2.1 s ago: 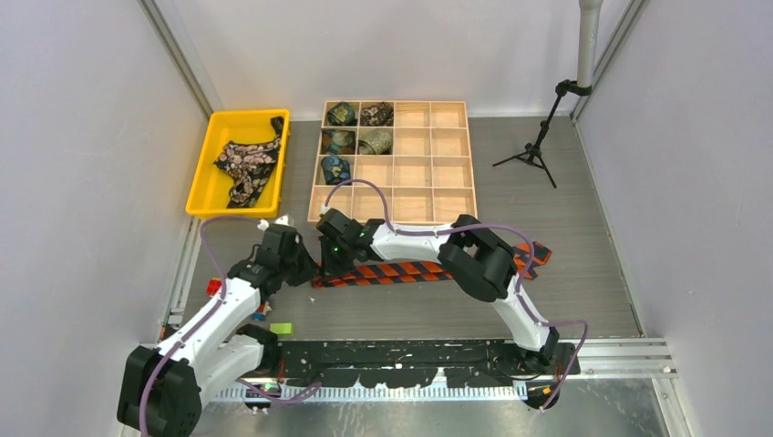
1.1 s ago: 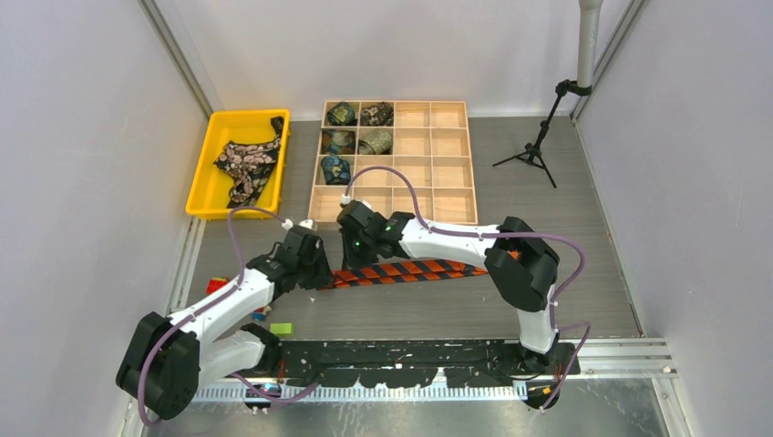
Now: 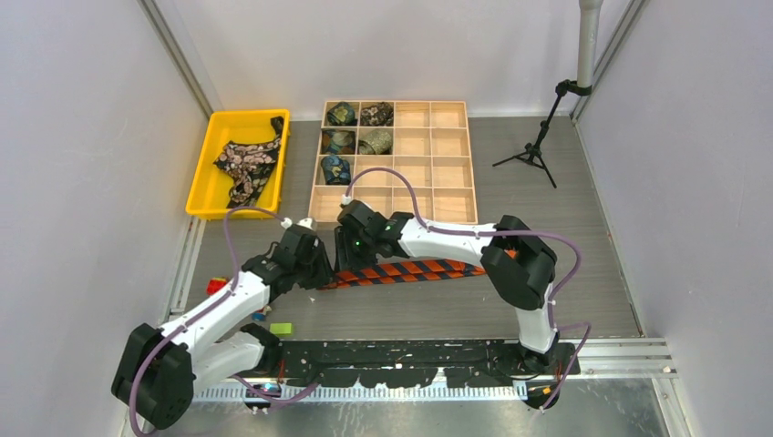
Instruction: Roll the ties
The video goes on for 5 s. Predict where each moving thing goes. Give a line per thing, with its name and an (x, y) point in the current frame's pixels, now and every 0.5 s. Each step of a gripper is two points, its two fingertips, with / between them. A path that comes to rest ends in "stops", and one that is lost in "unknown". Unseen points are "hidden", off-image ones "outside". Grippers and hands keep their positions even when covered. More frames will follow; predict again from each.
robot's left gripper: (331, 281)/(336, 279) (326, 279)/(329, 278) (312, 277)/(317, 276) (303, 280)/(320, 276) (308, 284)/(323, 279) (315, 284)/(327, 278) (319, 284)/(326, 278) (325, 281)/(326, 280) (322, 278)/(322, 278) (319, 276)/(319, 276) (314, 275)/(315, 275)
robot's right gripper: (336, 271)/(349, 270) (331, 275)/(342, 274) (330, 275)/(336, 275) (334, 277)/(338, 277) (335, 275)/(338, 274) (337, 273)/(340, 273) (335, 274)/(338, 274) (335, 273)/(339, 273) (336, 271)/(343, 269) (326, 277)/(329, 276) (320, 278)/(322, 277)

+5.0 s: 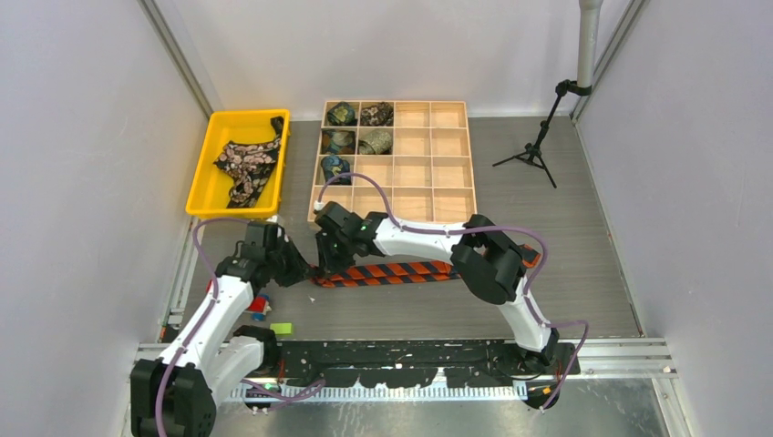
robot's left gripper: (314, 275)/(315, 275) (312, 277)/(312, 276) (320, 280)/(321, 279) (324, 281)/(324, 281) (331, 279)/(332, 279) (338, 277)/(338, 277) (338, 277)/(339, 277) (339, 278)/(349, 277) (339, 278)/(351, 277) (341, 278)/(351, 277) (345, 274)/(348, 273)
robot's right gripper: (319, 278)/(321, 277) (316, 281)/(318, 280) (321, 286)/(323, 286) (324, 284)/(325, 284) (336, 279)/(338, 278) (360, 264)/(362, 264) (368, 269)/(369, 269) (366, 269)/(367, 269) (365, 269)/(366, 269) (362, 272)/(366, 272) (350, 273)/(360, 273)

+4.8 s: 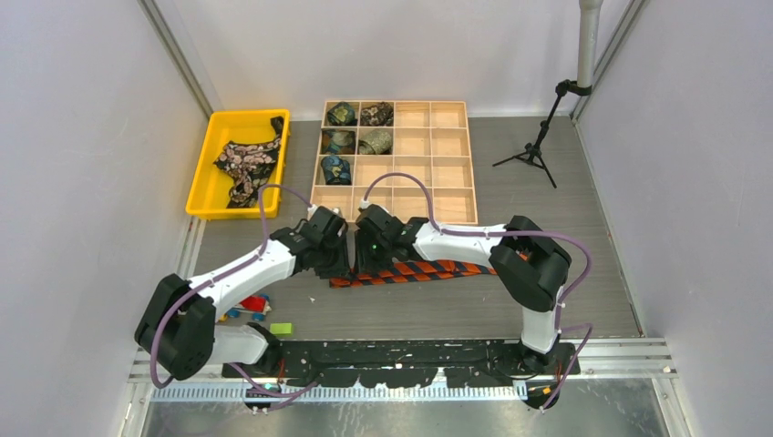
robot's left gripper: (344, 276)/(350, 276) (343, 274)/(343, 274) (342, 270)/(342, 270) (324, 272)/(340, 270) (315, 279)/(332, 275) (317, 278)/(334, 272) (325, 280)/(341, 274) (330, 279)/(341, 274) (334, 278)/(338, 276) (327, 276)/(331, 274) (324, 279)/(328, 277)
robot's right gripper: (354, 273)/(363, 273) (346, 272)/(354, 272) (342, 277)/(351, 277) (343, 275)/(349, 275) (343, 272)/(349, 271) (347, 273)/(353, 272) (346, 273)/(352, 273) (344, 273)/(349, 273) (344, 273)/(349, 273) (345, 271)/(354, 270) (339, 274)/(342, 273)

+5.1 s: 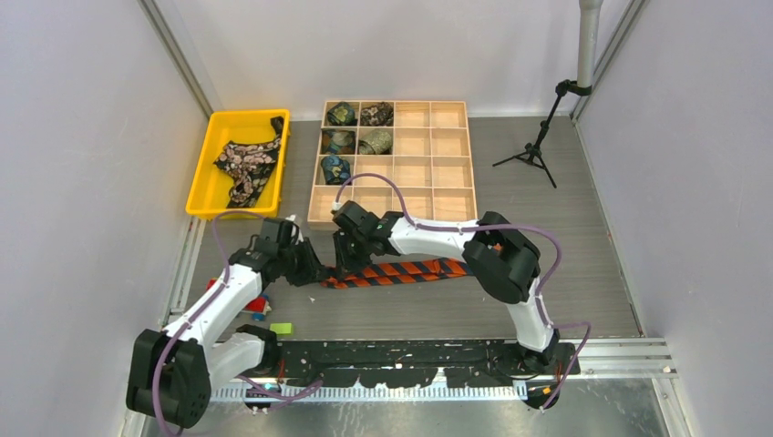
robot's right gripper: (337, 276)/(340, 276) (334, 279)/(336, 279) (331, 281)/(333, 281) (340, 272)/(342, 272) (383, 260)/(385, 260) (404, 254)/(406, 254) (355, 272)/(356, 272) (331, 269)/(332, 269) (320, 264)/(320, 265) (335, 269)/(335, 270) (349, 273)/(349, 273)

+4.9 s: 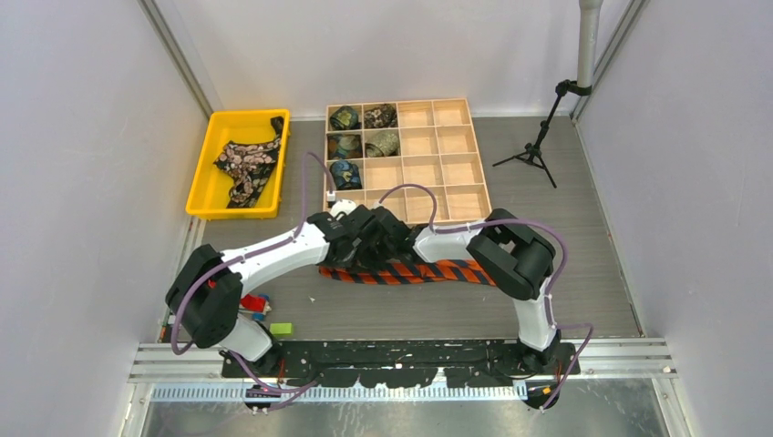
robot's left gripper: (325, 262)/(330, 263) (313, 272)/(318, 273) (312, 275)/(317, 275) (312, 274)/(317, 275) (324, 276)/(328, 278) (327, 276)/(341, 279) (321, 265)/(347, 267) (288, 276)/(310, 267) (291, 275)/(308, 266) (294, 276)/(310, 268) (304, 281)/(321, 272)
robot's right gripper: (348, 271)/(348, 271) (349, 273)/(350, 273) (373, 253)/(374, 253) (403, 238)/(405, 239) (413, 240)/(415, 241) (415, 239)/(417, 240) (409, 236)/(411, 237) (349, 254)/(352, 254) (322, 266)/(324, 266) (327, 270)/(329, 270) (333, 271)/(335, 271)

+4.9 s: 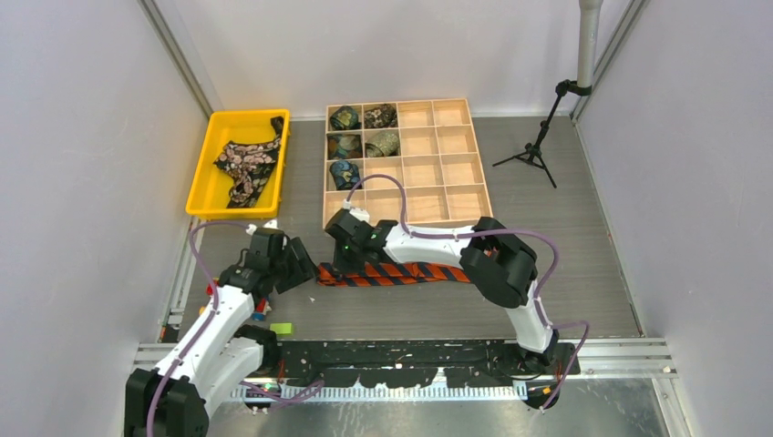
robot's left gripper: (302, 281)/(318, 272) (311, 278)/(329, 270) (318, 279)/(333, 271) (324, 278)/(334, 272) (328, 277)/(333, 274) (326, 273)/(331, 271) (323, 275)/(329, 273) (317, 273)/(323, 272) (316, 271)/(323, 271) (328, 267)/(335, 268) (335, 269)/(341, 271)
robot's right gripper: (333, 271)/(335, 271) (334, 271)/(336, 271) (339, 271)/(340, 272) (340, 272)/(341, 272) (341, 271)/(341, 271) (342, 269)/(343, 269) (337, 271)/(338, 271) (356, 264)/(357, 264) (402, 241)/(404, 241) (419, 237)/(421, 237) (426, 236)/(428, 236)

